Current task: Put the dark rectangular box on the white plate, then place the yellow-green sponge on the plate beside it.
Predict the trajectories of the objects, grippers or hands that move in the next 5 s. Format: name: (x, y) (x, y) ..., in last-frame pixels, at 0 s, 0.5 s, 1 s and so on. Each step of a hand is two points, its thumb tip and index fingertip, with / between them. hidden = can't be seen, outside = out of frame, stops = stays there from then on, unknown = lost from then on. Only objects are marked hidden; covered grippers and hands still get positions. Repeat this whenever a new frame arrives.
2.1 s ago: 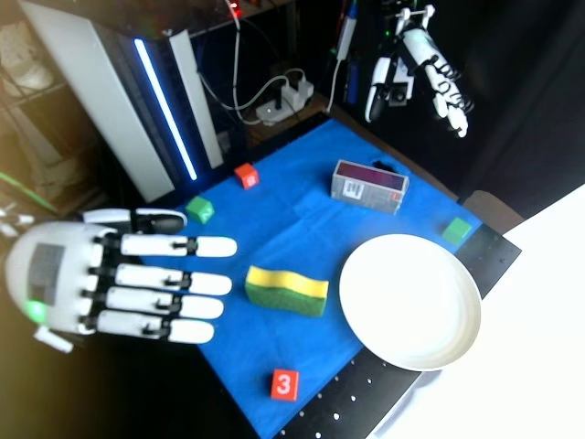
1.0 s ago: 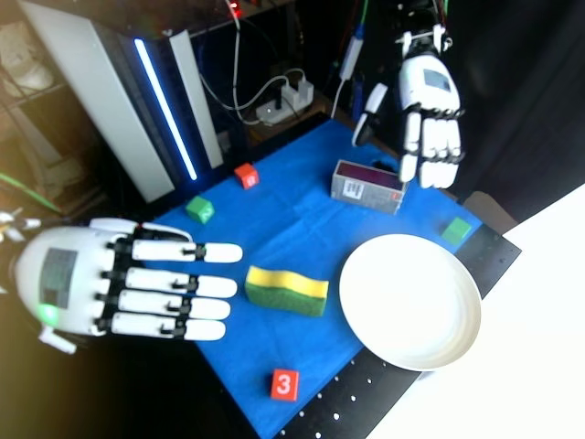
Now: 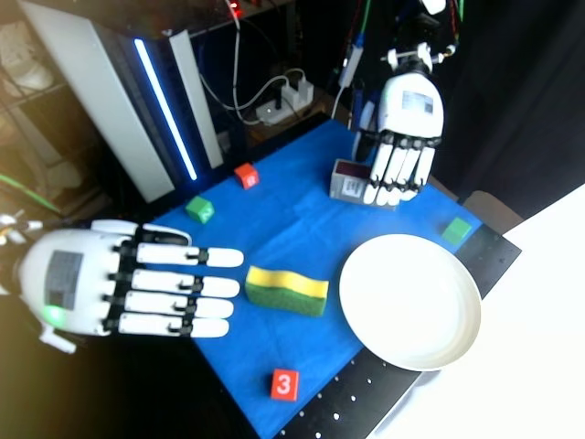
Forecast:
dark rectangular box: (367, 185) (378, 181) (404, 182) (426, 234) (423, 283) (420, 327) stops
left robot hand: (189, 241)/(242, 258) (190, 238)/(243, 258) (192, 236)/(245, 257) (196, 241)/(249, 261) (202, 241)/(255, 260) (205, 237)/(258, 257) (213, 233)/(269, 248) (242, 234)/(304, 256) (270, 235)/(339, 263) (283, 250)/(351, 286) (283, 262)/(342, 296)
right robot hand: (356, 162)/(367, 202) (365, 158)/(384, 180) (387, 155)/(420, 167) (410, 207)/(461, 222) (410, 244)/(452, 277) (407, 245)/(470, 303) (388, 219)/(451, 267) (374, 176)/(440, 205) (360, 133)/(429, 142) (352, 116)/(420, 118) (350, 116)/(417, 118)

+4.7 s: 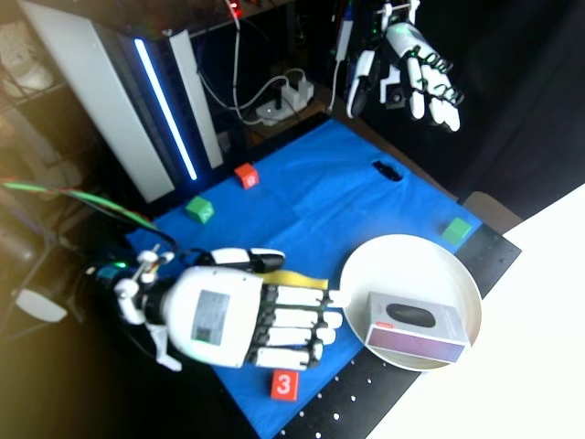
yellow-green sponge: (286, 291) (285, 291) (282, 292) (291, 285) (340, 271) (389, 257) (405, 259) (406, 273) (407, 278) stops
left robot hand: (283, 261)/(349, 299) (283, 264)/(337, 293) (281, 267)/(328, 283) (289, 257)/(337, 253) (341, 230)/(391, 220) (392, 212)/(443, 204) (406, 197)/(473, 196) (401, 180)/(496, 189) (364, 174)/(474, 188) (282, 181)/(375, 198) (204, 186)/(252, 208)
right robot hand: (351, 117)/(418, 118) (349, 115)/(417, 118) (347, 114)/(416, 118) (347, 114)/(415, 118) (347, 115)/(414, 118) (346, 116)/(414, 121) (346, 117)/(413, 123) (345, 117)/(412, 124) (345, 110)/(418, 116) (354, 96)/(433, 92) (359, 75)/(442, 62)

